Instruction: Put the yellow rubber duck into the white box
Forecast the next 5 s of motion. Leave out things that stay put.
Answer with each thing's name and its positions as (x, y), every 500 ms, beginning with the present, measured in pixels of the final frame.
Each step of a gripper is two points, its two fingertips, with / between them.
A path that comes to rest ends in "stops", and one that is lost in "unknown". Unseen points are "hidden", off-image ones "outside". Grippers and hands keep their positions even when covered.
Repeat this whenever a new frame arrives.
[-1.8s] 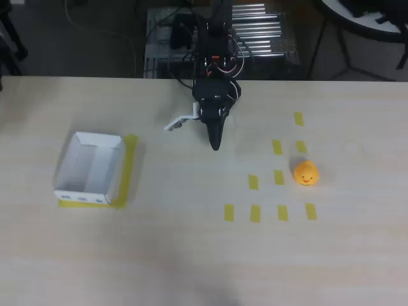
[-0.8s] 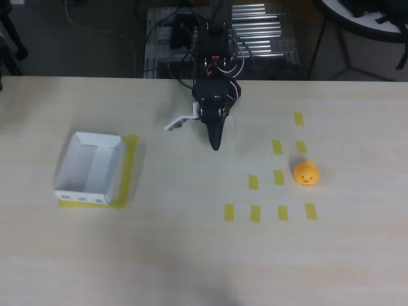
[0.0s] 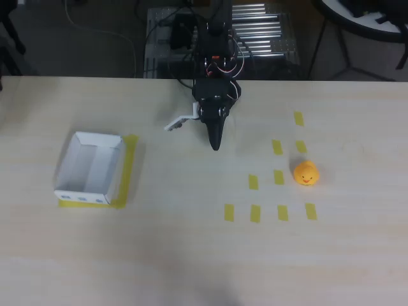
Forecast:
gripper: (217, 151)/(217, 151) (217, 151)/(217, 151) (217, 151)/(217, 151) (220, 149)/(219, 149) (232, 134)/(232, 134) (247, 123)/(253, 127) (262, 131)/(290, 148) (279, 143)/(310, 162) (283, 155)/(312, 176) (290, 160)/(319, 181) (293, 170)/(308, 181)

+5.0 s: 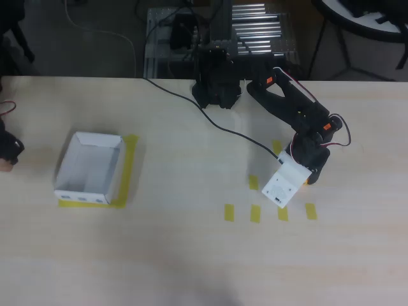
yellow rubber duck: (303, 173) (269, 165) (221, 149) (134, 110) (109, 116) (89, 126) (88, 142) (88, 158) (87, 162) stops
gripper: (293, 170)/(308, 181) (296, 180)/(301, 185) (218, 156)/(218, 159) (126, 117)/(122, 119) (113, 116)/(108, 118) (84, 131)/(78, 133) (83, 149)/(78, 152) (87, 156)/(79, 161) (90, 157)/(77, 169) (122, 127)/(121, 127) (206, 144)/(206, 144)

